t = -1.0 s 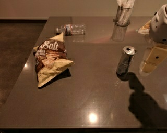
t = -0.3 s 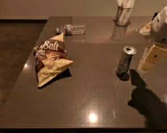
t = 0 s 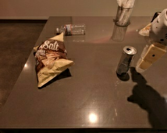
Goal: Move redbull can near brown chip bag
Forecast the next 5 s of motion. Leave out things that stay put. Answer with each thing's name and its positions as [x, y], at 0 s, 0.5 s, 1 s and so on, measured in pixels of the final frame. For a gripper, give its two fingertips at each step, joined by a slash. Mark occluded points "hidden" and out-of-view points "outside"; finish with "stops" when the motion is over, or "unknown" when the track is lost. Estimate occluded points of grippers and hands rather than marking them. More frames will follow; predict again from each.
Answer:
slim silver Red Bull can: [126, 61] [126, 61] [126, 61] [125, 62] [123, 64] [117, 62] [109, 60] [99, 59] [91, 58] [86, 57] [84, 57]
robot gripper: [139, 70]/[139, 33] [133, 73]/[136, 39] [126, 75]/[129, 43] [122, 72]/[125, 46] [118, 64]/[121, 51] [113, 61]/[115, 51] [104, 59]/[106, 50] [94, 58]/[95, 49] [86, 57]/[86, 48] [80, 56]/[80, 47] [77, 56]/[77, 47]

